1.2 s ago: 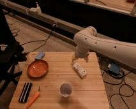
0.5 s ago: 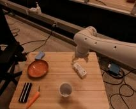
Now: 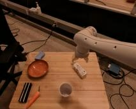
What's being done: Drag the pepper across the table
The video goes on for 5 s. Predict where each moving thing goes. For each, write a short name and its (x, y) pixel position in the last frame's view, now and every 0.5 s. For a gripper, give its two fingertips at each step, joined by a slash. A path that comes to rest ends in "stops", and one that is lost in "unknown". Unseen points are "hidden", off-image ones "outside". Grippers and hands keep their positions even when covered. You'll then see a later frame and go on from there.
robot's right gripper: (75, 61)/(88, 61) (75, 61)/(88, 61) (75, 61)/(88, 61) (58, 65)/(71, 62) (45, 77)/(58, 73) (45, 78)/(58, 74) (39, 84)/(53, 80) (34, 90)/(47, 86) (32, 90)/(45, 87) (30, 94)/(44, 90) (30, 95)/(43, 92)

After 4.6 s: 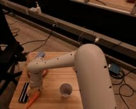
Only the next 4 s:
orange pepper: (34, 99) (34, 99) (34, 99) (35, 99) (36, 99) (40, 97) (45, 94) (50, 92) (57, 90)
robot's right gripper: (30, 95)/(44, 91) (30, 95)/(44, 92) (33, 96)/(45, 94) (37, 97)/(40, 96) (39, 93)/(39, 93) (41, 91)/(42, 90) (46, 89)/(47, 89) (53, 87)/(54, 87) (60, 85)/(60, 85)

